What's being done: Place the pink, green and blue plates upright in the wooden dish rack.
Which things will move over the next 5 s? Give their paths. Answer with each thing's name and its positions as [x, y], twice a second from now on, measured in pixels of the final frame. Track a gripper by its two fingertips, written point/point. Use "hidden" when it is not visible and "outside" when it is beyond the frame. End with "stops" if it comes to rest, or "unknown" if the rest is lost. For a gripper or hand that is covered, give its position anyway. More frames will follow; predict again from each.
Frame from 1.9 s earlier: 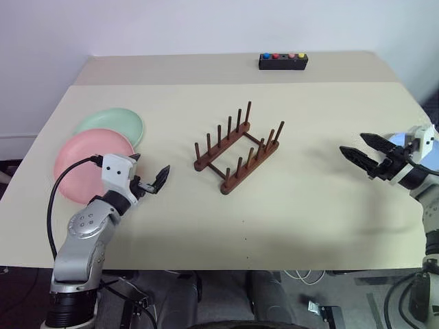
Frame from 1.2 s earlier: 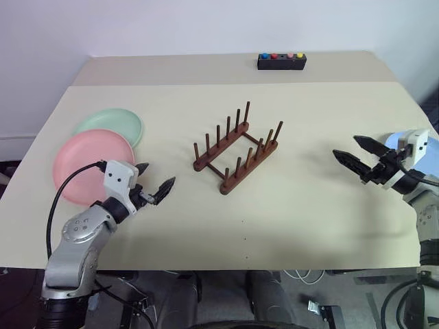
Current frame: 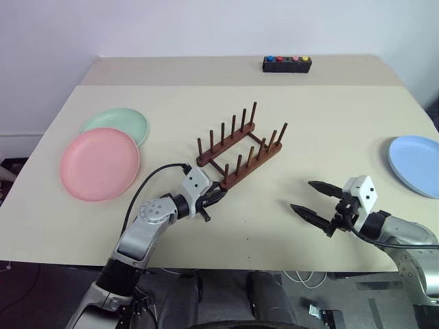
wooden dish rack: [240, 147] [260, 151] [281, 157] [281, 157] [281, 157] [281, 155] [281, 148] [281, 146] stops
left gripper: [220, 182]/[227, 191] [229, 179]/[234, 188] [242, 178]/[245, 188] [236, 164]/[242, 191] [243, 182]/[247, 194] [246, 186]/[248, 189] [240, 172]/[243, 175] [240, 167]/[242, 170] [241, 166]/[244, 170] [243, 166]/[245, 169] [236, 167]/[238, 170]
right gripper: [290, 204]/[308, 182] [293, 204]/[312, 182] [307, 216]/[329, 196] [307, 212]/[329, 192] [311, 197]/[321, 188] [310, 184]/[313, 181] [309, 176]/[312, 173] [307, 174]/[310, 171] [307, 173]/[310, 170] [307, 172]/[309, 169] [318, 171]/[328, 164]

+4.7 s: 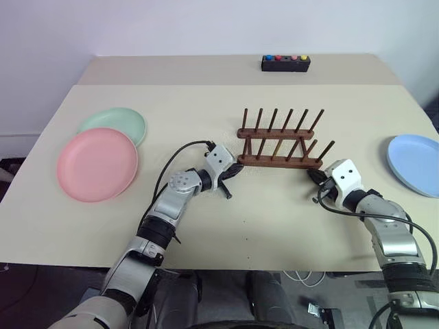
pink plate: [98, 164] [98, 164] [98, 164] [98, 164] [98, 164] [98, 164] [111, 150] [162, 97] [240, 53] [267, 56] [272, 49]
left gripper: [241, 163]/[244, 167] [232, 169]/[235, 172] [223, 175]/[226, 178] [132, 141]/[150, 148] [49, 169]/[58, 156] [64, 182]/[74, 171] [74, 158]/[77, 156] [116, 87]/[120, 86] [185, 30]/[191, 30] [212, 31]/[218, 32] [196, 28]/[206, 29]
right gripper: [307, 172]/[309, 169] [326, 171]/[341, 160] [345, 170]/[373, 152] [283, 203]/[297, 171] [258, 204]/[268, 169] [258, 206]/[269, 172] [261, 200]/[271, 166] [261, 168]/[275, 131] [252, 124]/[270, 82] [244, 127]/[253, 95] [257, 112]/[256, 102]

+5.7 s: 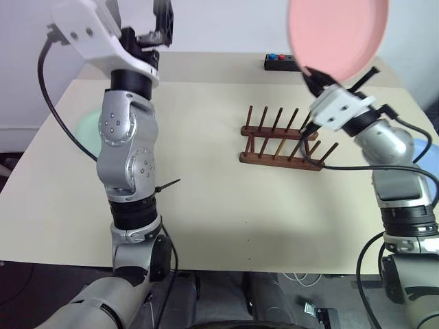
pink plate: [338, 17] [356, 47] [349, 82] [339, 105] [332, 120] stops
green plate: [110, 131] [110, 131] [110, 131] [110, 131] [110, 131] [110, 131] [110, 131] [110, 131] [113, 131] [117, 131] [128, 130]
left gripper: [110, 0]/[163, 0] [175, 100]/[206, 113] [205, 152]/[227, 173] [213, 161]/[233, 182] [214, 162]/[235, 183] [224, 170]/[242, 195] [222, 164]/[240, 189] [156, 143]/[182, 157] [108, 134]/[132, 139] [96, 137]/[108, 138] [93, 138]/[96, 136]
right gripper: [302, 72]/[305, 66] [345, 71]/[355, 70] [352, 89]/[361, 90] [345, 100]/[359, 101] [344, 98]/[359, 97] [373, 137]/[402, 128] [373, 162]/[407, 148] [344, 189]/[366, 165] [314, 198]/[328, 168] [286, 192]/[300, 159] [263, 184]/[277, 149]

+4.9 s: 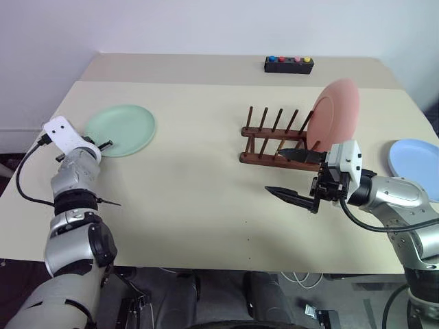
green plate: [120, 131] [162, 115] [204, 96] [247, 77] [263, 59] [283, 38] [300, 49] [298, 81] [298, 86] [296, 88] [297, 100]
left gripper: [86, 139]/[90, 137] [122, 114]/[126, 113] [160, 85]/[164, 85] [197, 56]/[202, 56] [176, 66]/[192, 68] [149, 80]/[180, 84] [179, 124]/[208, 139] [215, 157]/[236, 179] stops
right gripper: [265, 187]/[277, 151] [256, 171]/[265, 144] [247, 154]/[251, 137] [238, 136]/[236, 130] [249, 114]/[252, 108] [263, 86]/[272, 81] [288, 83]/[301, 80] [294, 93]/[306, 91] [297, 92]/[309, 91] [297, 92]/[309, 91] [294, 95]/[312, 93]

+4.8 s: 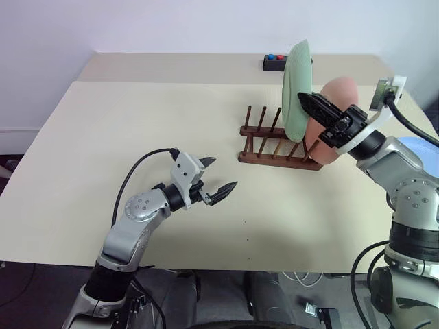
green plate: [297, 91] [298, 111] [299, 115] [298, 117] [298, 117] [298, 117] [298, 117] [294, 116] stops
blue plate: [425, 167] [425, 167] [425, 167] hidden [425, 167] [425, 167] [427, 168] [434, 143] hidden [252, 36] [252, 68]
left gripper: [216, 159]/[238, 181] [217, 158]/[239, 181] [219, 159]/[240, 182] [221, 159]/[243, 183] [226, 161]/[247, 185] [226, 162]/[247, 186] [225, 162]/[246, 186] [224, 162]/[246, 186] [224, 160]/[246, 184] [208, 150]/[230, 172] [199, 150]/[222, 171]
right gripper: [298, 93]/[310, 93] [291, 97]/[316, 91] [296, 97]/[321, 85] [324, 95]/[347, 78] [420, 80]/[434, 70] [385, 160]/[407, 150] [388, 171]/[399, 166] [402, 152]/[407, 148] [398, 0]/[408, 0] [251, 32]/[266, 32] [249, 51]/[262, 52]

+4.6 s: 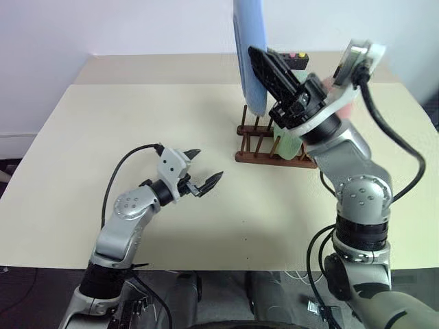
blue plate: [250, 50] [253, 72] [255, 94] [258, 108] [265, 112] [279, 112] [277, 114] [279, 115] [279, 115] [279, 115] [270, 114]
right gripper: [249, 47]/[263, 47] [249, 52]/[262, 54] [250, 58]/[261, 60] [249, 63]/[263, 62] [244, 60]/[273, 45] [344, 15]/[388, 0] [321, 83]/[344, 71] [290, 138]/[293, 134] [288, 140]/[291, 137] [288, 138]/[291, 134] [281, 134]/[284, 130]

